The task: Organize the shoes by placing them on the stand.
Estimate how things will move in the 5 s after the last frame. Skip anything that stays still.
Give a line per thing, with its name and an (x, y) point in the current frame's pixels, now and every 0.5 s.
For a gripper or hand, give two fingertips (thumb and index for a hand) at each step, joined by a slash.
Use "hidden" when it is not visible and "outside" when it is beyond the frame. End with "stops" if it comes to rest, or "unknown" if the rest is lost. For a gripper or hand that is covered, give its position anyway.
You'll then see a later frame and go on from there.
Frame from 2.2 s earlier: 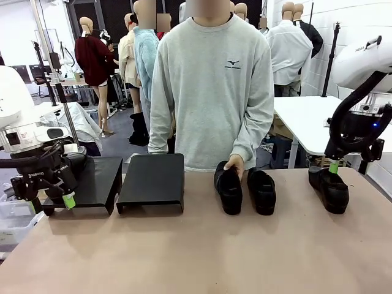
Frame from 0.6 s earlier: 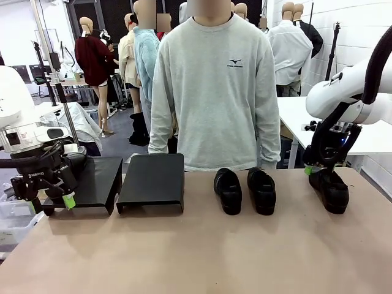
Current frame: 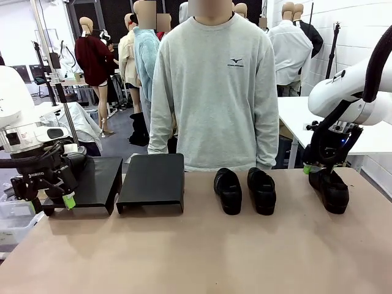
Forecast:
black leather shoe: (329, 190) (329, 190) (329, 190) (329, 190) (329, 190) (327, 189) (328, 189) (328, 186) (329, 183) (328, 181) (327, 180)
black leather loafer: (262, 191) (262, 191) (262, 191) (262, 191) (262, 191) (261, 189) (258, 183) (236, 157) (209, 126) (209, 124) (209, 123)
hand on the right: outside outside outside (248, 157)/(248, 164) (254, 166)/(258, 170) (255, 165)/(261, 171) (248, 157)/(255, 164) (233, 136)/(238, 147) (216, 113)/(217, 127) stops
robot's right gripper: (328, 173)/(306, 173) (330, 171)/(308, 173) (329, 176)/(305, 179) (328, 180)/(304, 182) (324, 185)/(309, 186) (317, 186)/(315, 186) (317, 186)/(316, 186) (318, 186)/(316, 186) (321, 178)/(320, 179) (325, 167)/(324, 168) (316, 175)/(314, 176)

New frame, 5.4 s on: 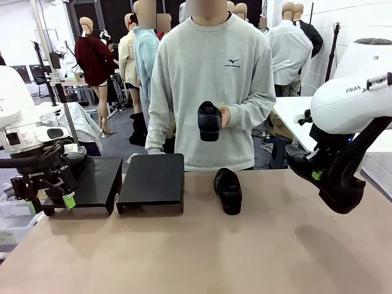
black leather shoe: (326, 179) (309, 200) (287, 216) (274, 227) (257, 241) (244, 253) (243, 256) stops
black leather loafer: (209, 121) (211, 122) (213, 118) (217, 116) (217, 116) (218, 116) (217, 116) (217, 117) (215, 116) (213, 114) (217, 113)
red-brown shoe brush: hidden (185, 106) (200, 101) (203, 99) (205, 88) (207, 80) (210, 87) (209, 91) (200, 95) (191, 102) (191, 104)
hand on the left: outside (186, 97)/(188, 103) (204, 94)/(212, 92) (206, 93)/(214, 92) (206, 82)/(215, 81) (207, 74)/(217, 74) (209, 79)/(221, 80) (208, 83)/(219, 86) (197, 86)/(203, 94) (187, 93)/(190, 104) (186, 97)/(192, 109)
hand on the right: (217, 110)/(219, 125) (218, 108)/(220, 124) (222, 107)/(223, 123) (226, 107)/(227, 122) (226, 107)/(227, 122) (227, 107)/(227, 122) (227, 106)/(228, 121) (228, 105)/(228, 121) outside outside (228, 106)/(207, 118)
robot's right gripper: (317, 177)/(316, 178) (297, 198)/(296, 199) (270, 211)/(268, 212) (260, 225)/(258, 225) (239, 241)/(237, 240) (231, 249)/(229, 249) (236, 252)/(224, 253) (240, 243)/(211, 246) (240, 239)/(206, 240) (240, 238)/(206, 240) (249, 218)/(214, 218)

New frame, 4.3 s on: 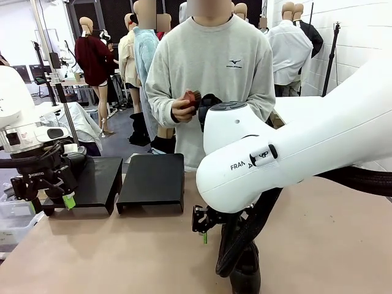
black leather loafer: (211, 114) (215, 114) (219, 113) (219, 112) (215, 111) (218, 113) (217, 111) (215, 107) (216, 110) (214, 110) (212, 110)
red-brown shoe brush: (192, 102) (191, 104) (197, 103) (201, 101) (191, 104) (195, 103) (199, 103) (202, 104) hidden hidden (222, 94)
hand on the left: (187, 91)/(190, 102) (186, 95)/(191, 107) (195, 95)/(200, 105) (201, 90)/(205, 102) (186, 91)/(193, 108) (192, 91)/(197, 103) (197, 91)/(200, 102) (200, 92)/(202, 105) (200, 95)/(203, 107) (206, 93)/(213, 101) (216, 88)/(228, 96)
hand on the right: outside outside (230, 107)/(208, 118) (232, 107)/(214, 119) (229, 106)/(221, 121) (231, 107)/(211, 118) (230, 105)/(213, 118) (229, 103)/(221, 119) stops
robot's left gripper: (70, 208)/(41, 212) (70, 208)/(41, 212) (70, 208)/(40, 212) (98, 210)/(70, 217) (131, 212)/(102, 223) (159, 224)/(130, 231) (207, 229)/(176, 234) (223, 236)/(191, 239) (227, 224)/(195, 225) (231, 227)/(196, 228) (231, 244)/(197, 244)
robot's right gripper: (240, 239)/(206, 240) (245, 230)/(211, 232) (287, 209)/(252, 207) (369, 217)/(331, 219) (374, 222)/(335, 224) stops

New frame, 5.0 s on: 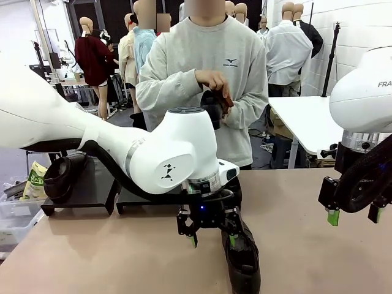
black leather shoe: (242, 257) (242, 257) (242, 257) (242, 257) (239, 257) (236, 256) (212, 245) (160, 210) (101, 173) (92, 172) (91, 158)
black leather loafer: (212, 110) (214, 111) (211, 110) (212, 112) (213, 114) (216, 116) (218, 113) (218, 110) stops
red-brown shoe brush: (222, 94) (220, 89) (221, 98) (219, 85) (217, 90) (208, 80) (200, 77) (200, 106) (202, 142) (198, 89) (204, 151)
hand on the left: (216, 88)/(228, 96) (216, 81)/(229, 86) (215, 89)/(227, 94) (213, 78)/(225, 80) (211, 83)/(223, 87) (202, 74)/(213, 81) (193, 71)/(202, 77) (197, 99)/(201, 106) (201, 132)/(203, 144) (195, 84)/(198, 94) (205, 144)/(206, 156)
hand on the right: (227, 108)/(220, 121) (227, 106)/(221, 122) (226, 108)/(219, 122) (226, 107)/(220, 122) (228, 108)/(222, 125) (231, 109)/(214, 119) (232, 108)/(218, 120) (233, 107)/(226, 122) (234, 107)/(219, 117) (233, 109)/(223, 122) (234, 109)/(208, 113)
robot's left gripper: (231, 244)/(197, 244) (238, 246)/(205, 246) (236, 261)/(202, 261) (237, 264)/(211, 264) (230, 267)/(221, 266) (226, 267)/(224, 267) (205, 253)/(203, 253) (144, 213)/(142, 213) (82, 179)/(81, 179) (78, 181)/(77, 181) (76, 165)/(75, 166)

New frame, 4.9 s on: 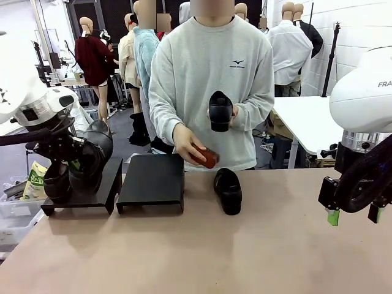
black leather shoe: (91, 157) (92, 160) (93, 163) (94, 165) (94, 168) (96, 169) (98, 172) stops
black leather loafer: (221, 111) (221, 111) (222, 110) (220, 111) (218, 112) (221, 115) (222, 116) (219, 112) (219, 111) (222, 113) (232, 122)
red-brown shoe brush: (203, 156) (206, 134) (209, 154) (217, 148) (226, 142) (205, 140) (200, 141) (211, 138) (215, 140) (198, 131) (181, 123)
hand on the left: (205, 149)/(206, 160) (206, 126)/(208, 137) (208, 147)/(210, 159) (214, 145)/(219, 155) (220, 142)/(227, 152) (198, 141)/(208, 150) (193, 142)/(204, 151) (203, 140)/(213, 148) (208, 142)/(215, 150) (191, 133)/(201, 139) (173, 124)/(187, 131)
hand on the right: (234, 109)/(208, 113) (234, 109)/(210, 113) (237, 108)/(212, 114) (235, 108)/(219, 118) (233, 108)/(225, 122) (235, 110)/(218, 120) (236, 111)/(218, 121) (234, 110)/(228, 124) (234, 109)/(228, 124) (236, 109)/(219, 120) (241, 114)/(219, 123)
robot's left gripper: (77, 168)/(75, 168) (77, 172)/(76, 173) (80, 172)/(79, 172) (80, 174)/(79, 174) (81, 178)/(80, 178) (84, 178)/(83, 178) (85, 179)/(84, 180) (90, 178)/(78, 180) (93, 169)/(71, 171) stops

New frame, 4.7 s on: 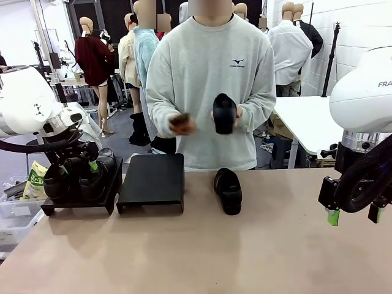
black leather loafer: (224, 114) (237, 127) (249, 140) (262, 153) (263, 168) (264, 184) (262, 189) stops
red-brown shoe brush: (181, 123) (180, 124) (180, 124) (180, 124) (190, 126) (199, 128) (202, 128) (203, 129) (203, 127) (201, 127) (195, 128)
hand on the left: (173, 124)/(187, 130) (173, 124)/(186, 131) (173, 125)/(185, 132) (173, 125)/(184, 134) (183, 126)/(194, 135) (193, 127)/(203, 136) (196, 127)/(206, 137) (197, 128)/(207, 137) (197, 127)/(207, 136) (196, 126)/(206, 135) (190, 126)/(199, 136)
hand on the right: (238, 110)/(213, 116) (243, 117)/(223, 127) (247, 124)/(233, 138) (252, 130)/(243, 148) (254, 147)/(248, 155) (257, 164)/(252, 162) (255, 169)/(265, 172) (257, 165)/(269, 166) outside outside outside
robot's left gripper: (94, 169)/(70, 171) (94, 169)/(70, 171) (98, 146)/(73, 144) (121, 196)/(95, 196) (124, 203)/(97, 205) (125, 208)/(97, 210) stops
robot's right gripper: (372, 221)/(333, 223) (372, 221)/(333, 223) (372, 221)/(333, 223) (372, 221)/(333, 223) (372, 221)/(333, 223) (372, 221)/(333, 223) (362, 219)/(325, 223) (313, 201)/(283, 206) (267, 184)/(242, 188) (241, 180)/(218, 182) (228, 180)/(205, 182)

